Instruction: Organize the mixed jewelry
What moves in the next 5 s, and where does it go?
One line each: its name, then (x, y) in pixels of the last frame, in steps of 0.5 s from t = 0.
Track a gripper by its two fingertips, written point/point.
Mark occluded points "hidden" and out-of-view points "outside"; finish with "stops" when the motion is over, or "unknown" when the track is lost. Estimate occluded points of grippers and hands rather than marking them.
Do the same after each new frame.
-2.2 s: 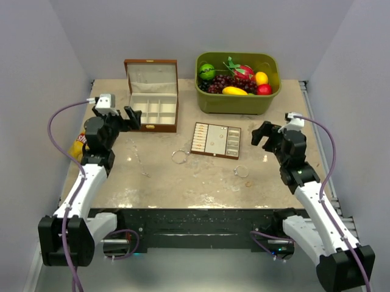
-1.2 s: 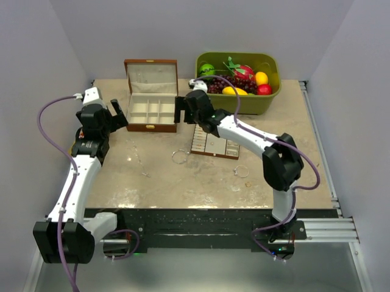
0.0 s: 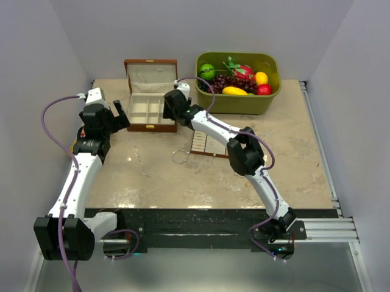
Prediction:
brown jewelry box: (152, 97) (151, 99) (153, 103) (157, 105) stops
robot's left gripper: (103, 123)/(124, 116) (106, 123)/(127, 116) (106, 124)/(128, 117) (110, 127)/(131, 122) (111, 135)/(133, 132) (112, 136)/(133, 132) (114, 137)/(135, 133) (115, 137)/(136, 134) (116, 138)/(136, 135) stops
robot's right gripper: (167, 113)/(180, 113) (177, 119)/(179, 119) (184, 122)/(185, 122) (187, 121)/(197, 119) (218, 148)/(228, 147) (228, 167)/(237, 167) (231, 173)/(238, 173) (230, 172)/(237, 172) (230, 168)/(240, 168) (230, 167)/(239, 167) (232, 166)/(234, 166)

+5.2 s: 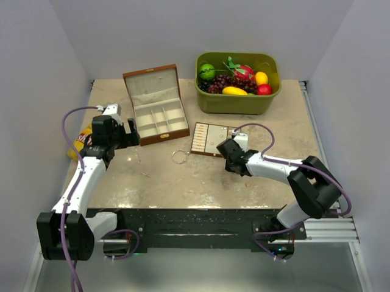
robot's right gripper: (232, 166)/(234, 166) (228, 160)/(229, 160) (195, 129)/(197, 129) (167, 117)/(168, 117) (169, 122)/(170, 122) (170, 125)/(178, 124) (179, 121)/(189, 120) (182, 156)/(191, 155) (180, 159)/(188, 158) (181, 158)/(187, 158) (183, 159)/(186, 159)

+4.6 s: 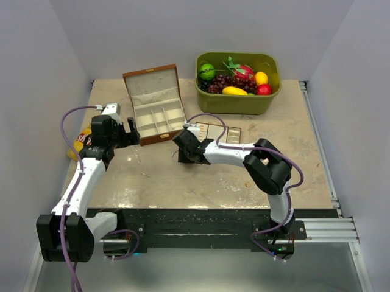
large silver bangle: (180, 156) (179, 160) (177, 156) (162, 138) (151, 127) (148, 126) (147, 128) (148, 131) stops
robot's left gripper: (118, 138)/(139, 135) (119, 138)/(139, 135) (119, 138)/(139, 135) (117, 137)/(138, 134) (112, 132)/(134, 129) stops
robot's right gripper: (181, 158)/(187, 158) (184, 159)/(186, 159) (184, 155)/(186, 155) (171, 137)/(173, 137) (157, 124)/(159, 124) (155, 122)/(158, 122) (150, 123)/(155, 122) (157, 125)/(165, 124) (152, 129)/(161, 127) (151, 129)/(159, 127) (149, 132)/(158, 129)

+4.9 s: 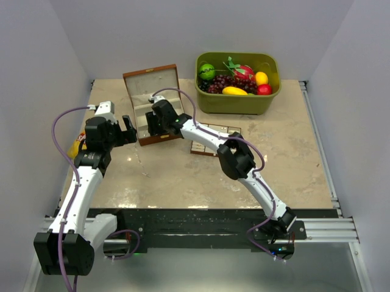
robot's right gripper: (149, 131)/(157, 129) (146, 129)/(156, 125) (146, 127)/(156, 123) (202, 125)/(213, 125) (233, 141)/(239, 142) (237, 145)/(241, 146) (238, 148)/(241, 148) (239, 149)/(239, 149) (240, 150)/(240, 150) (241, 149)/(243, 149) (238, 154)/(253, 160)

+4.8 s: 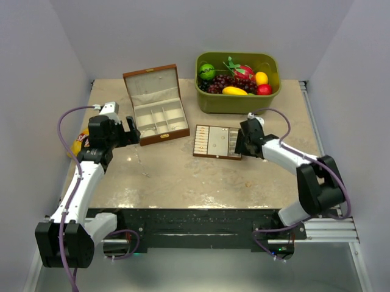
robot's right gripper: (239, 150)/(250, 152) (242, 170)/(255, 179) (237, 178)/(250, 187) (234, 174)/(247, 182) (233, 170)/(246, 178) (223, 164)/(235, 170) (230, 169)/(243, 175) (235, 174)/(248, 180) (226, 168)/(238, 174) (240, 169)/(250, 175) (244, 179)/(251, 184)

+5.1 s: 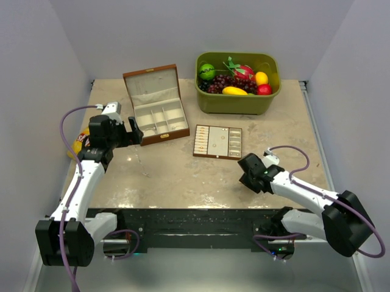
small gold ring: (242, 181) hidden hidden hidden hidden (219, 161) (212, 156) (201, 151) hidden hidden hidden
robot's left gripper: (122, 135)/(142, 133) (122, 135)/(142, 133) (122, 135)/(142, 133) (122, 135)/(142, 133) (124, 135)/(144, 134) (147, 137)/(163, 141) (173, 140)/(184, 147) (190, 149)/(199, 152) (194, 145)/(200, 146) (195, 147)/(199, 148) (197, 148)/(199, 148)
robot's right gripper: (244, 180)/(251, 185) (243, 180)/(249, 183) (240, 180)/(245, 182) (241, 181)/(243, 182) (241, 180)/(241, 180) (229, 165)/(229, 165) (214, 154)/(214, 154) (204, 150)/(204, 150) (201, 150)/(201, 150) stops

